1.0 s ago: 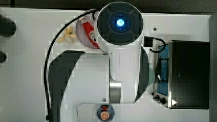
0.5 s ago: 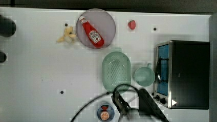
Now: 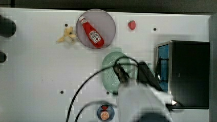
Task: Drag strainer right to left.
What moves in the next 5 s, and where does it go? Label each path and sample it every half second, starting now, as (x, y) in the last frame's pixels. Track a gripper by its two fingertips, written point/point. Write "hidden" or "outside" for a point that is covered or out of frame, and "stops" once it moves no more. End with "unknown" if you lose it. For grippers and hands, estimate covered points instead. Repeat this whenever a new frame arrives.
green oval strainer: (116, 73) (116, 73) (116, 73) (116, 73) (114, 73) (103, 74) (92, 75) (81, 75) (71, 74) (61, 73) (51, 73)
robot gripper: (123, 94)/(140, 94) (113, 75)/(127, 75) (109, 73)/(119, 73) (107, 73)/(114, 73) (103, 73)/(109, 73) (92, 74)/(97, 74) (80, 75)/(85, 74) (69, 76)/(74, 75) (58, 74)/(63, 73) (48, 73)/(53, 72) (38, 75)/(43, 74)

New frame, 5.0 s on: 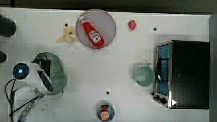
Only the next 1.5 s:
robot gripper: (38, 75)/(43, 74) (33, 75)/(40, 74) (30, 74)/(40, 71) (29, 74)/(41, 70)

